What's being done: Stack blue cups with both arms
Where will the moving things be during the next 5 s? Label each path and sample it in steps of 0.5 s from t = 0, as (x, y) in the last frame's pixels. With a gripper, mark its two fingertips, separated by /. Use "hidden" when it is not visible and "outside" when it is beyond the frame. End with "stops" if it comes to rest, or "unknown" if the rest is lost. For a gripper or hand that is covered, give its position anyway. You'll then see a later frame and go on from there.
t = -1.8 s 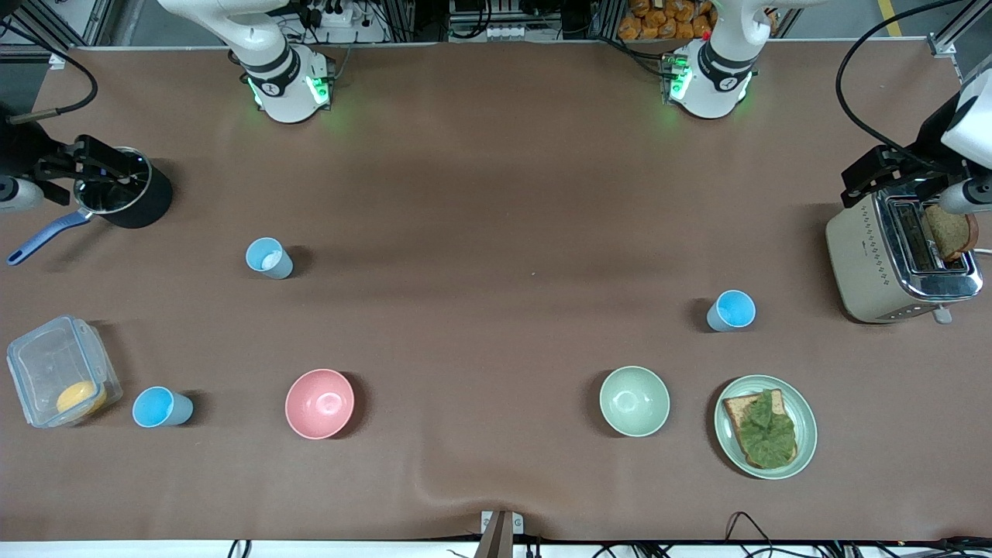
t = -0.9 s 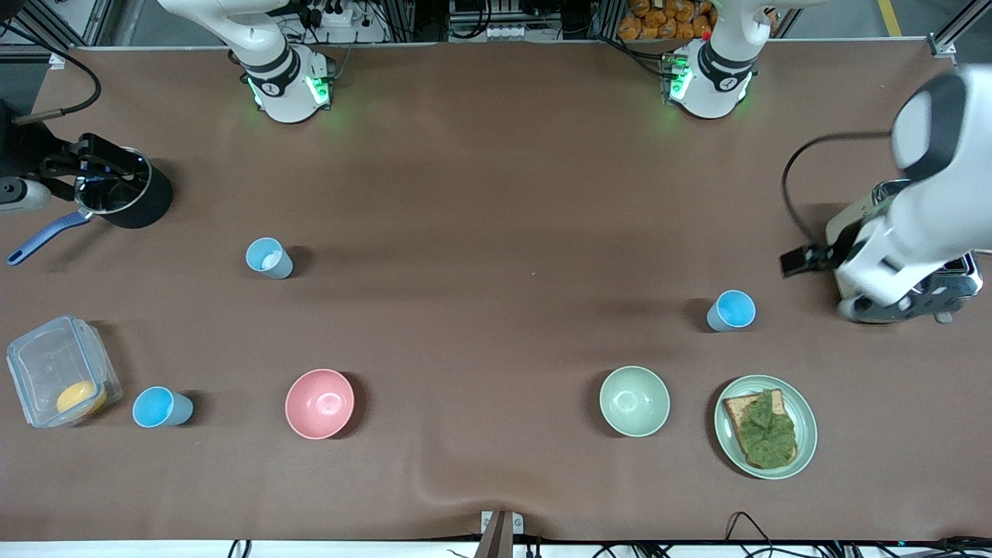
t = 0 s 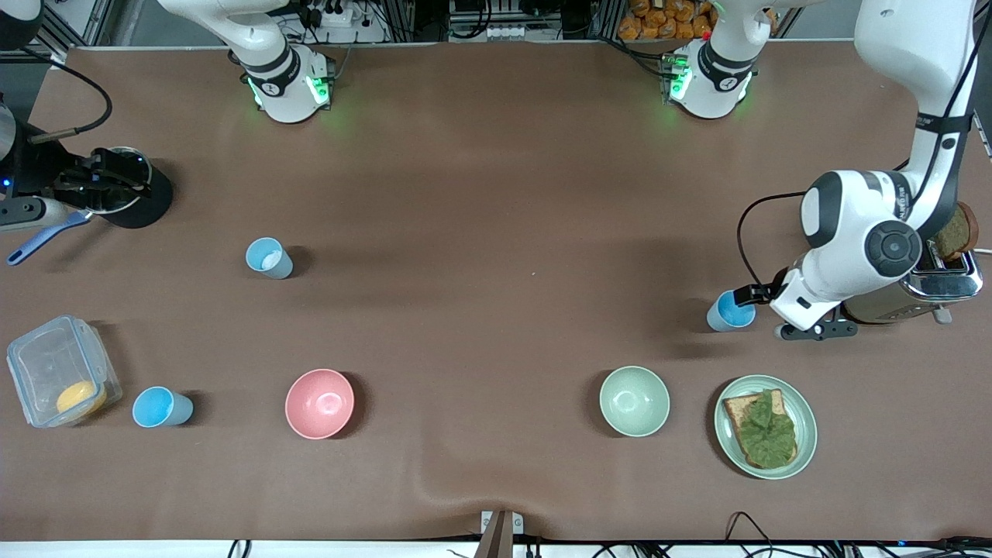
bright blue cup: (730, 312) (730, 312) (729, 311) (729, 311) (725, 312) (715, 306) (708, 301) stops
robot's left gripper: (740, 303)/(783, 300) (734, 306)/(766, 304) (741, 309)/(752, 309) (743, 311)/(745, 311) (742, 315)/(743, 315) (731, 304)/(733, 304) (723, 302)/(724, 302) stops
robot's right gripper: (88, 203)/(148, 193) (90, 203)/(149, 194) (93, 204)/(152, 195) (108, 215)/(164, 206) (155, 245)/(205, 238) (192, 260)/(237, 254) (210, 270)/(253, 264) (217, 272)/(258, 267) (218, 266)/(257, 261) (226, 263)/(260, 259) (258, 261)/(262, 261)

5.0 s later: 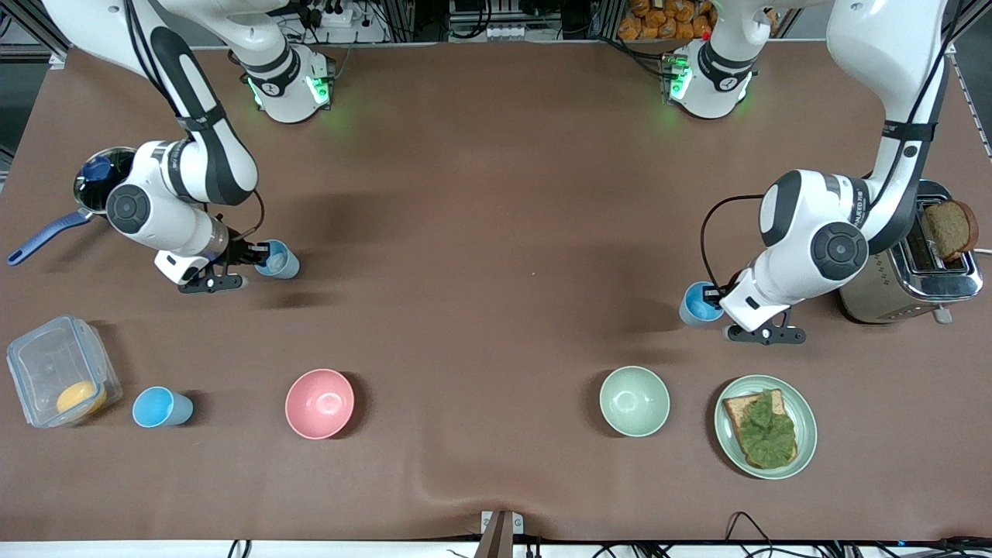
pale blue cup: (277, 260) (314, 263) (388, 246) (454, 243) (484, 252) stops
bright blue cup: (702, 304) (703, 309) (703, 310) (697, 310) (686, 312) (673, 314) (644, 311) (582, 286) (512, 256) (486, 246) (488, 249)
robot's left gripper: (717, 306)/(719, 306) (719, 311)/(721, 311) (720, 313)/(722, 313) (714, 311)/(715, 311) (708, 313)/(709, 313) (686, 313)/(688, 313) (669, 313)/(671, 313) (581, 274)/(583, 274) (512, 244)/(514, 244) (498, 238)/(500, 237) (504, 240)/(508, 239)
robot's right gripper: (260, 262)/(262, 262) (286, 266)/(287, 266) (373, 245)/(374, 246) (442, 238)/(443, 238) (475, 249)/(477, 249) (470, 249)/(487, 255) (421, 245)/(462, 262) (314, 267)/(362, 274) (151, 238)/(201, 242) (135, 234)/(188, 236) (134, 235)/(188, 237)

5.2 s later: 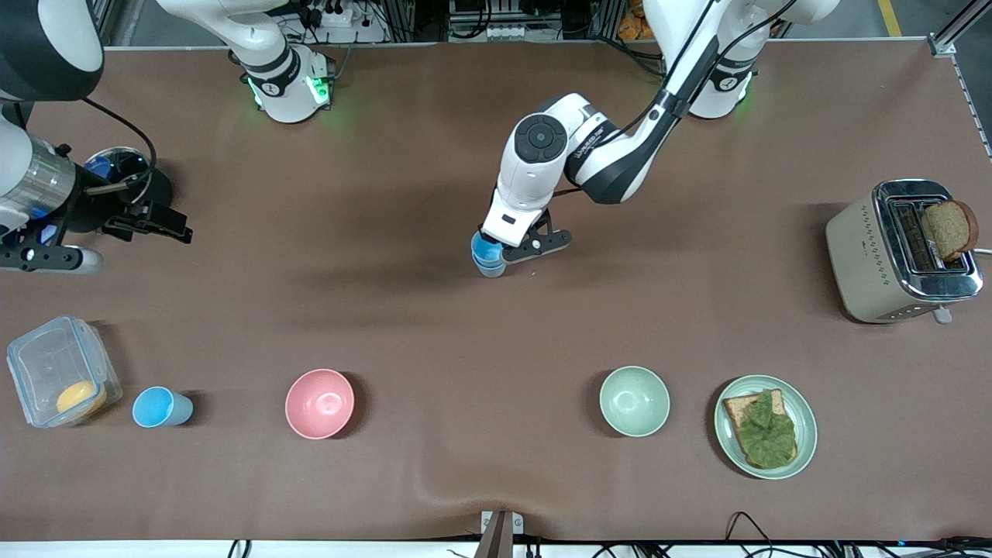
robot's left gripper: (501, 243)/(511, 241) (540, 270)/(585, 262) (618, 286)/(673, 282) (693, 277)/(753, 273) (721, 242)/(784, 236) (769, 213)/(835, 211) (804, 190)/(873, 191) (830, 179)/(900, 182) stops
robot's right gripper: (134, 235)/(188, 237) (134, 235)/(188, 237) (128, 236)/(183, 238) (117, 237)/(174, 240) (103, 237)/(162, 240) (93, 237)/(152, 242) (78, 237)/(137, 241) (81, 233)/(140, 236) stops

